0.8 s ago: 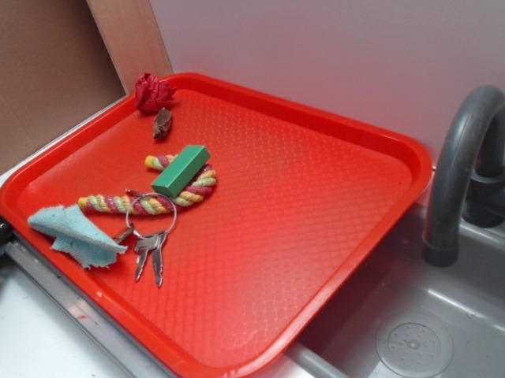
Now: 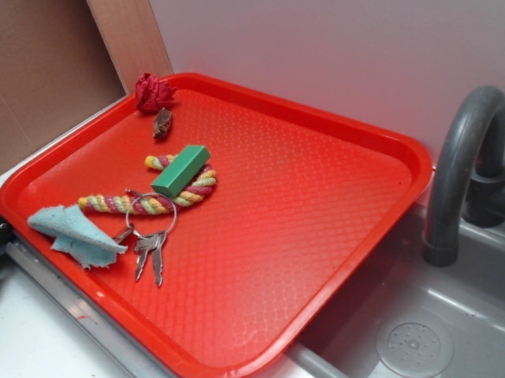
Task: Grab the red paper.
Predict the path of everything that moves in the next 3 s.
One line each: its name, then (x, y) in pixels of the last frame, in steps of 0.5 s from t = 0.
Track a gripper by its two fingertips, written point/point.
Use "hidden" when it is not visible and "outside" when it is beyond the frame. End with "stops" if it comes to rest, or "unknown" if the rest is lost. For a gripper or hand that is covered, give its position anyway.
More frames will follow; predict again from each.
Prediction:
crumpled red paper: (154, 93) (154, 93) (154, 93) (154, 93) (156, 92) (154, 86) (149, 76)
robot's right gripper: outside outside (49, 40)/(94, 12) (99, 81)/(139, 57) (118, 94)/(156, 72) (125, 96)/(157, 79) (116, 73)/(147, 61)

